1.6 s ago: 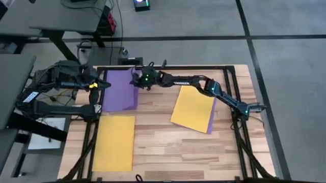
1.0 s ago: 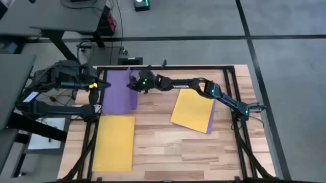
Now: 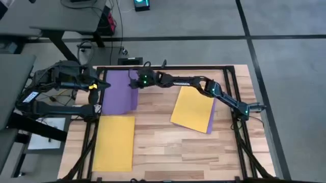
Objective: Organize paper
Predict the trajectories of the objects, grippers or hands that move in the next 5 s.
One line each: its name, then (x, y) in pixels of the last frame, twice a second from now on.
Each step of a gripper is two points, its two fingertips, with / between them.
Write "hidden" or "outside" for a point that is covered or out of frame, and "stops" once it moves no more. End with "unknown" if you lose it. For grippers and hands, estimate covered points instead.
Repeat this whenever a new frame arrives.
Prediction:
left gripper: (111, 85)/(111, 84) (111, 86)/(111, 85) (110, 87)/(110, 85) (111, 87)/(111, 85) (111, 87)/(111, 85) (112, 87)/(112, 85) (112, 87)/(112, 85) (112, 87)/(112, 85) (112, 87)/(112, 85) (112, 87)/(112, 85) (135, 86)/(135, 84)
right gripper: (129, 86)/(129, 82) (131, 96)/(131, 92) (133, 106)/(134, 101) (134, 108)/(134, 103) (134, 109)/(134, 104) (133, 109)/(134, 105) (132, 113)/(132, 110) (131, 112)/(131, 110) (127, 108)/(128, 106) (124, 103)/(124, 102) (155, 73)/(155, 72)

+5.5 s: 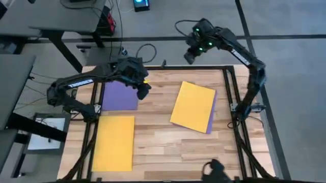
yellow paper sheet: (194, 106) (194, 106) (194, 106) (194, 106) (193, 106) (191, 106) (190, 106) (191, 106) (191, 106) (189, 105) (187, 103)
left gripper: (151, 88)/(151, 87) (164, 86)/(164, 84) (171, 89)/(171, 87) (175, 96)/(175, 95) (176, 102)/(177, 100) stops
right gripper: (184, 56)/(184, 55) (199, 78)/(199, 76) (203, 97)/(203, 95) (205, 104)/(205, 102) (205, 108)/(204, 106) (203, 108)/(202, 105) (201, 109)/(201, 105) (202, 110)/(203, 104) (202, 112)/(204, 104) (198, 112)/(201, 104) (193, 113)/(198, 104)

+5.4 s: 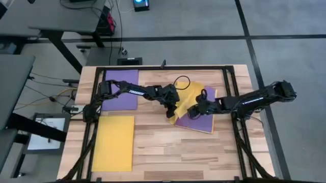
yellow paper sheet: (185, 101) (184, 101) (185, 102) (186, 103) (185, 104) (178, 111) (154, 123) (112, 132) (114, 134) (115, 137) (113, 139)
left gripper: (176, 104)/(177, 103) (176, 104)/(177, 103) (176, 105)/(177, 103) (177, 106)/(178, 104) (168, 101)/(169, 100) (142, 95)/(142, 94) (117, 95)/(117, 94) (114, 93)/(114, 91) stops
right gripper: (190, 113)/(195, 104) (189, 106)/(194, 102) (190, 104)/(193, 101) (191, 104)/(191, 102) (188, 106)/(188, 104) (177, 113)/(177, 112) (148, 127)/(148, 125) (118, 132)/(118, 131) (118, 136)/(118, 134) (118, 139)/(118, 137) (117, 139)/(117, 138)

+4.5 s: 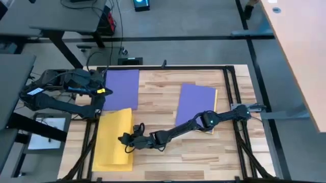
left gripper: (113, 93)/(113, 91) (112, 93)/(112, 91) (112, 93)/(112, 91) (111, 93)/(111, 91) (111, 93)/(111, 92) (111, 93)/(111, 92) (111, 94)/(111, 92) (111, 94)/(111, 92) (121, 101)/(121, 100) (135, 100)/(137, 99) (140, 101)/(141, 99)
right gripper: (118, 139)/(118, 137) (117, 139)/(117, 138) (116, 141)/(116, 140) (117, 144)/(117, 142) (120, 146)/(120, 143) (124, 146)/(124, 140) (127, 144)/(129, 137) (129, 136)/(130, 129) (158, 99)/(157, 94) (182, 93)/(182, 89) (183, 103)/(183, 101)

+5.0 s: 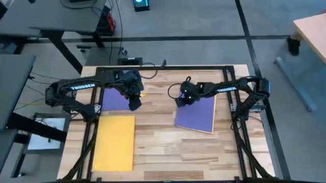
purple paper sheet: (196, 108) (192, 108) (187, 110) (184, 111) (184, 112) (179, 115) (179, 113) (179, 112) (178, 113) (173, 115) (170, 116)
yellow paper sheet: (197, 109) (194, 109) (190, 109) (188, 109) (188, 110) (190, 110) (192, 109) (193, 108) (192, 109) (197, 109) (198, 111)
left gripper: (140, 101)/(141, 99) (142, 106)/(143, 104) (150, 104)/(151, 102) (165, 103)/(166, 102) (172, 107)/(173, 106) (168, 112)/(169, 110) (161, 112)/(162, 110) (164, 110)/(165, 108) (164, 111)/(165, 109) (160, 113)/(161, 111) (156, 113)/(157, 111)
right gripper: (183, 103)/(183, 101) (179, 104)/(179, 102) (185, 98)/(185, 96) (194, 96)/(194, 94) (199, 97)/(198, 95) (201, 98)/(201, 96) (203, 96)/(203, 94) (198, 97)/(197, 95) (199, 98)/(198, 96) (202, 99)/(202, 97) (196, 100)/(196, 96)

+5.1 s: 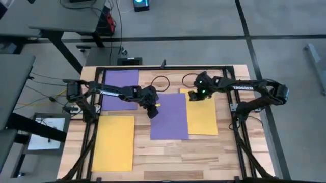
purple paper sheet: (169, 116) (171, 116) (170, 116) (170, 116) (170, 112) (167, 103) (145, 90) (124, 80) (120, 89) stops
left gripper: (156, 112)/(157, 111) (158, 113)/(159, 112) (158, 113)/(159, 112) (158, 113)/(159, 112) (151, 110)/(153, 109) (132, 102)/(133, 100) (121, 98)/(121, 97) (114, 97)/(114, 95) (112, 95)/(112, 93) stops
right gripper: (195, 100)/(195, 96) (185, 107)/(186, 101) (179, 111)/(181, 104) (176, 112)/(177, 109) (176, 108)/(176, 107) (168, 99)/(168, 97) (144, 85)/(144, 84) (123, 76)/(123, 74) (127, 83)/(127, 82) (128, 82)/(128, 81) (129, 83)/(130, 79)

